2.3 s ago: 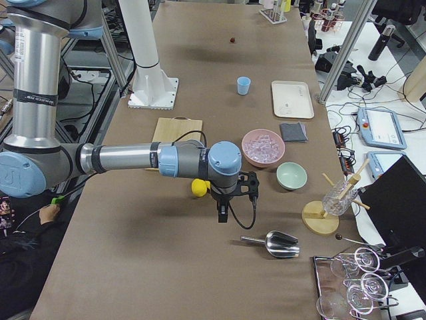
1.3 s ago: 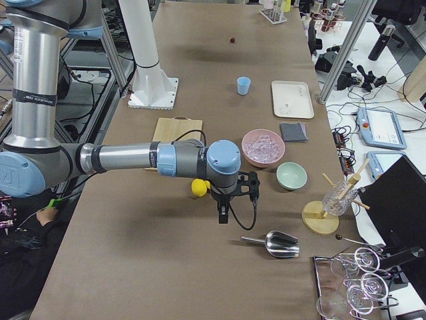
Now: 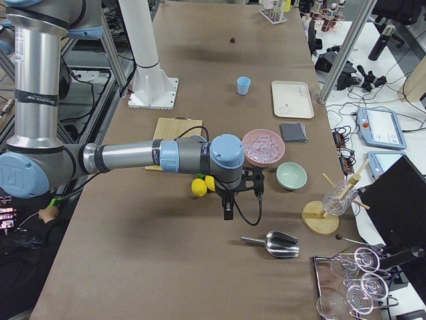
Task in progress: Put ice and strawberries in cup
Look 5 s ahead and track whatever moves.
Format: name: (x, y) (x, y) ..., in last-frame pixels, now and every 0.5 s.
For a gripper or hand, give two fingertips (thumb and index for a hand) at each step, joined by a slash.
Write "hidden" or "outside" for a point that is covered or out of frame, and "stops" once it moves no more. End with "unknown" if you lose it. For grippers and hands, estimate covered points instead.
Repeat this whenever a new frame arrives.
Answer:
black robot gripper: (228, 219)/(228, 210) (227, 221)/(226, 211) (226, 221)/(226, 212) (227, 221)/(227, 212) (229, 221)/(228, 211) (231, 219)/(230, 209) (240, 198)/(239, 189) (253, 166)/(252, 158) (262, 144)/(261, 137) (265, 141)/(264, 134) (267, 145)/(266, 138)
human hand: (55, 207)/(47, 207) (50, 205)/(44, 211) (47, 205)/(43, 213) stops

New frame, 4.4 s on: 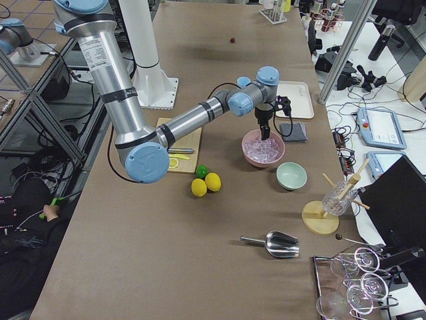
clear ice cube: (268, 149) (268, 149) (268, 149) (268, 149) (268, 149) (268, 148) (270, 141) (275, 130) (273, 117) (261, 99) (249, 81)
black robot gripper: (265, 140)/(264, 133) (267, 144)/(265, 137) (269, 148)/(267, 141) (269, 150)/(267, 143) (269, 153)/(268, 145) (268, 150)/(268, 146) (271, 142)/(270, 139) (275, 131)/(275, 128) (274, 117)/(273, 115) (261, 99)/(261, 97) (249, 81)/(249, 79)

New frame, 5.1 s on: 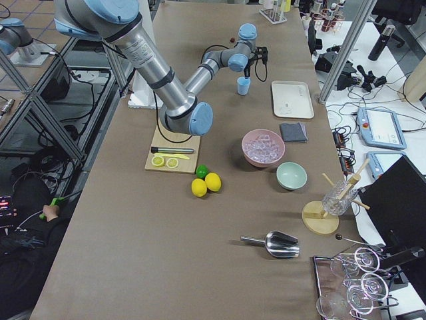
black robot gripper: (247, 78)/(247, 76) (246, 80)/(246, 78) (245, 83)/(245, 80) (255, 84)/(255, 80) (263, 98)/(261, 93) (266, 121)/(263, 114) (269, 143)/(265, 135) (267, 145)/(262, 137) (265, 147)/(259, 139) (263, 148)/(258, 141) (261, 149)/(258, 144)

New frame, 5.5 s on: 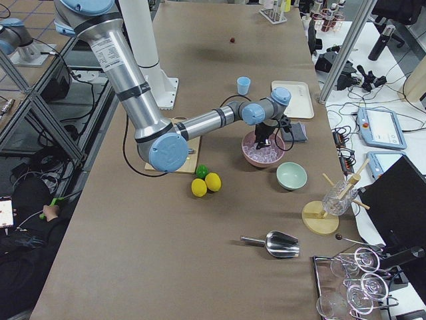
clear ice cube: (258, 148) (257, 120) (256, 91) (250, 79) hidden hidden hidden hidden hidden hidden hidden
black robot gripper: (258, 149)/(257, 147) (258, 121)/(256, 118) (257, 92)/(256, 90) (250, 79)/(249, 77) (247, 78)/(245, 76) (246, 81)/(244, 78) (250, 90)/(247, 85) (264, 111)/(257, 101) (276, 131)/(267, 117) (275, 140)/(265, 127) (273, 147)/(262, 134)

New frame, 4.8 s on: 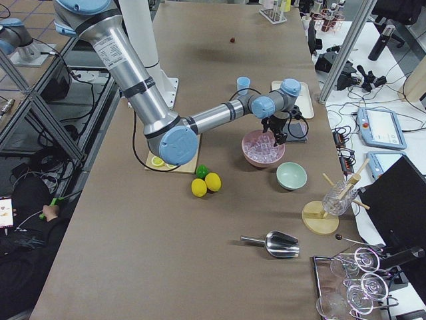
black robot gripper: (275, 146)/(264, 133) (271, 148)/(261, 136) (267, 150)/(258, 139) (264, 152)/(257, 142) (262, 153)/(256, 145) (262, 150)/(258, 144) (262, 147)/(260, 144) (263, 148)/(260, 141) (265, 150)/(260, 139) stops

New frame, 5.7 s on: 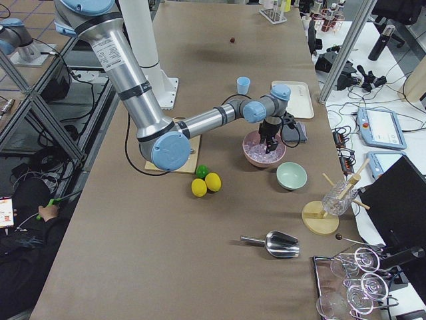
clear ice cube: (264, 150) (265, 149) (267, 148) (260, 128) (250, 102) (242, 80) hidden hidden hidden hidden hidden
black robot gripper: (267, 153)/(261, 144) (268, 151)/(263, 145) (268, 149)/(266, 146) (261, 129)/(259, 126) (251, 102)/(249, 100) (243, 81)/(242, 79) (242, 81)/(241, 78) (242, 81)/(241, 78) (245, 86)/(244, 81) (250, 92)/(250, 87) (254, 96)/(253, 90)

